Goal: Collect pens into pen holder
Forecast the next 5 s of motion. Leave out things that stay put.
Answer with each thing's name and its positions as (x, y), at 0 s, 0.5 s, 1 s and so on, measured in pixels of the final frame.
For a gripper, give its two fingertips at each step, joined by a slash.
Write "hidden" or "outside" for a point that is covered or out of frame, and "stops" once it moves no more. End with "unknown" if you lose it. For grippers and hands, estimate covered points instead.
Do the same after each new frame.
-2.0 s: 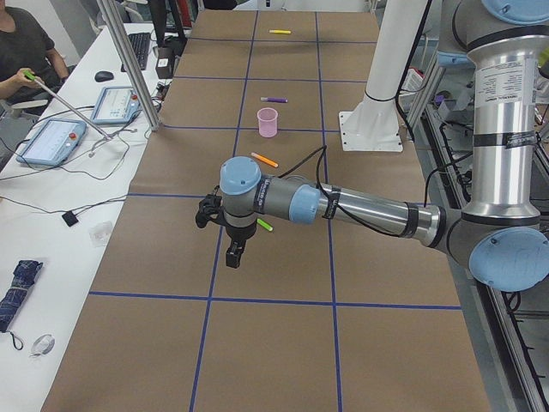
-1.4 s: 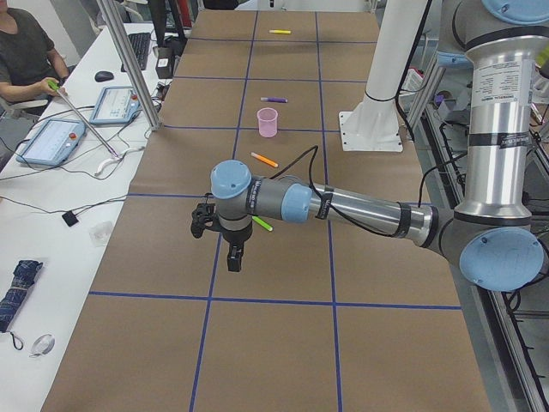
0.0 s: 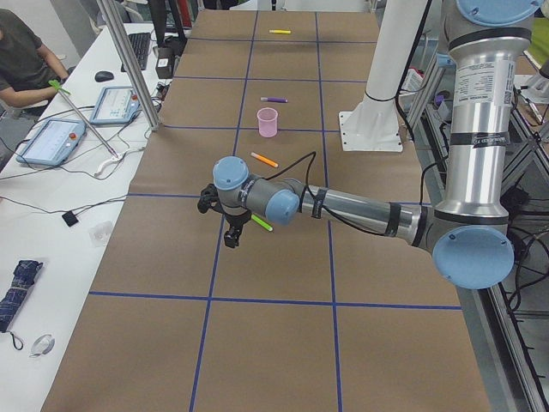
green pen: (259, 221) (259, 221) (259, 221) (259, 221) (259, 221) (259, 221) (259, 221) (259, 220) (258, 217) (257, 214) (259, 182)
robot's left gripper: (236, 244)/(248, 220) (237, 227)/(253, 210) (241, 220)/(258, 207) (243, 220)/(257, 209) (241, 220)/(256, 208) (244, 221)/(255, 212) (244, 221)/(255, 212) (247, 221)/(257, 213) (250, 221)/(257, 216) (252, 217)/(255, 214) (245, 179)/(248, 177)

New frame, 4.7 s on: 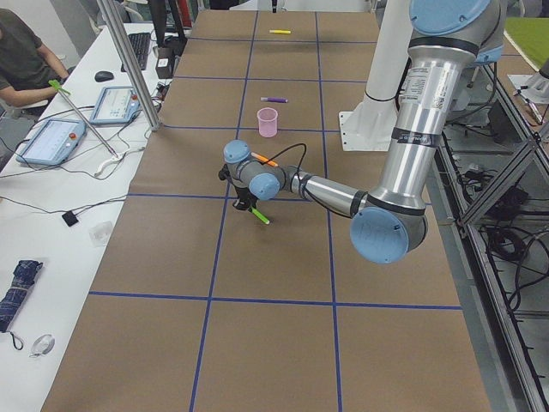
green pen: (256, 213) (260, 169) (263, 125) (265, 104) (266, 110) (266, 116) hidden hidden hidden hidden hidden
robot's left gripper: (251, 210)/(254, 208) (244, 160)/(247, 157) (257, 109)/(260, 107) (263, 97)/(265, 95) (260, 97)/(262, 95) (257, 100)/(259, 99) (250, 116)/(263, 109) (243, 149)/(258, 137) (239, 172)/(254, 157) stops
robot's right gripper: (275, 14)/(274, 9) (274, 14)/(274, 9) (274, 14)/(273, 9) (274, 14)/(273, 9) (274, 15)/(273, 10) (274, 15)/(273, 10) (275, 16)/(274, 11) (277, 21)/(276, 15) (274, 24)/(274, 18) (274, 29)/(276, 23) (277, 32)/(278, 26)

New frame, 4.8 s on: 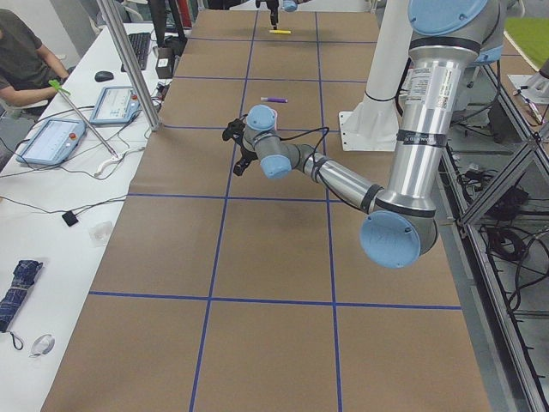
yellow pen: (280, 32) (280, 32) (280, 32) (280, 32) (280, 32) (280, 32) (280, 32) (280, 32) (280, 32) (277, 31) (265, 29)
robot's right gripper: (276, 31)/(277, 25) (277, 33)/(278, 27) (277, 34)/(279, 27) (278, 34)/(279, 28) (278, 34)/(279, 28) (279, 34)/(279, 30) (278, 34)/(279, 30) (278, 35)/(279, 30) (278, 35)/(279, 31) (278, 34)/(279, 33) (267, 31)/(267, 29)

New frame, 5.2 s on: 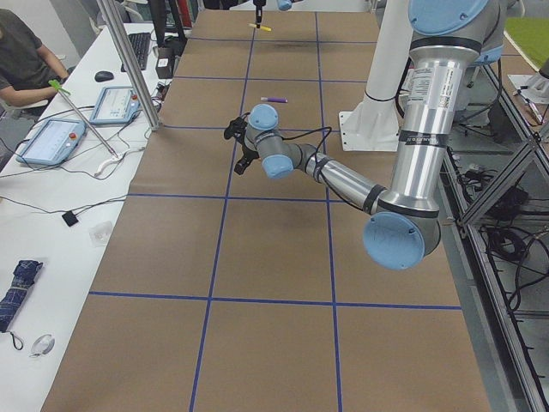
yellow pen: (260, 27) (250, 41) (245, 55) (250, 71) (255, 87) hidden hidden hidden (269, 121) hidden hidden
robot's left gripper: (241, 172)/(256, 156) (241, 172)/(255, 157) (241, 175)/(256, 159) (242, 176)/(256, 160) (241, 176)/(256, 160) (241, 176)/(256, 160) (242, 175)/(255, 158) (238, 155)/(249, 139) (248, 153)/(258, 139) (255, 158)/(264, 145) (257, 162)/(265, 151)
robot's right gripper: (259, 30)/(259, 28) (245, 45)/(245, 43) (243, 55)/(243, 55) (253, 76)/(252, 75) (255, 88)/(255, 87) (259, 94)/(259, 92) (261, 95)/(260, 90) (261, 90)/(260, 85) (253, 84)/(253, 80) (249, 72)/(251, 69) (249, 69)/(251, 65)

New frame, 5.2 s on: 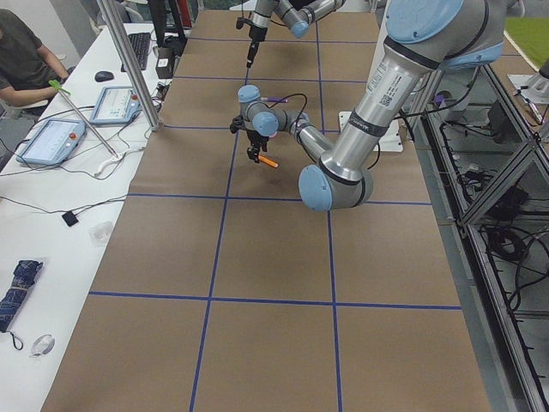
orange pen: (264, 160) (264, 160) (264, 160) (264, 157) (261, 143) (260, 131) (259, 120) (259, 109) (261, 110) (263, 116) (266, 122)
robot's left gripper: (258, 163)/(265, 152) (261, 163)/(267, 154) (261, 164)/(267, 155) (263, 162)/(265, 158) (262, 153)/(264, 151) (254, 126)/(256, 123) (260, 105)/(262, 103) (258, 104)/(260, 102) (257, 107)/(261, 104) (252, 104)/(263, 94) (240, 123)/(251, 108)
robot's right gripper: (249, 69)/(251, 65) (249, 69)/(251, 65) (249, 69)/(251, 65) (249, 68)/(251, 65) (249, 68)/(251, 65) (249, 68)/(251, 64) (248, 68)/(250, 64) (248, 68)/(250, 64) (248, 69)/(251, 65) (252, 77)/(254, 72) (260, 89)/(262, 83)

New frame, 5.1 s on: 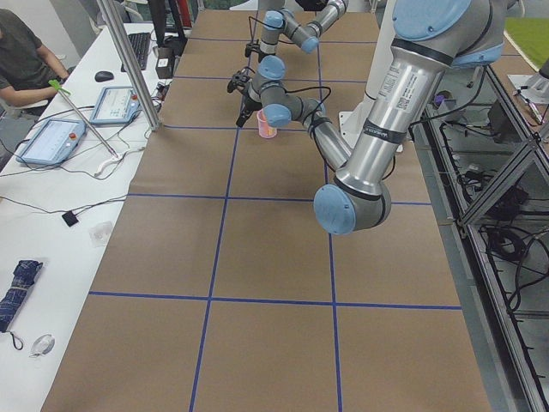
purple pen: hidden hidden hidden hidden hidden hidden hidden (255, 77) (256, 86) (257, 96) (257, 101)
robot's left gripper: (239, 126)/(250, 111) (239, 154)/(248, 136) (240, 168)/(250, 150) (239, 168)/(250, 150) (239, 168)/(250, 150) (239, 167)/(250, 150) (241, 172)/(251, 154) (242, 190)/(251, 172) (241, 201)/(248, 182) stops
robot's right gripper: (261, 90)/(264, 84) (267, 96)/(269, 90) (268, 101)/(269, 94) (269, 102)/(269, 95) (271, 103)/(271, 97) (271, 102)/(271, 100) (266, 96)/(266, 94) (251, 78)/(252, 77) (246, 85)/(247, 84) (251, 99)/(251, 97) (256, 104)/(256, 102)

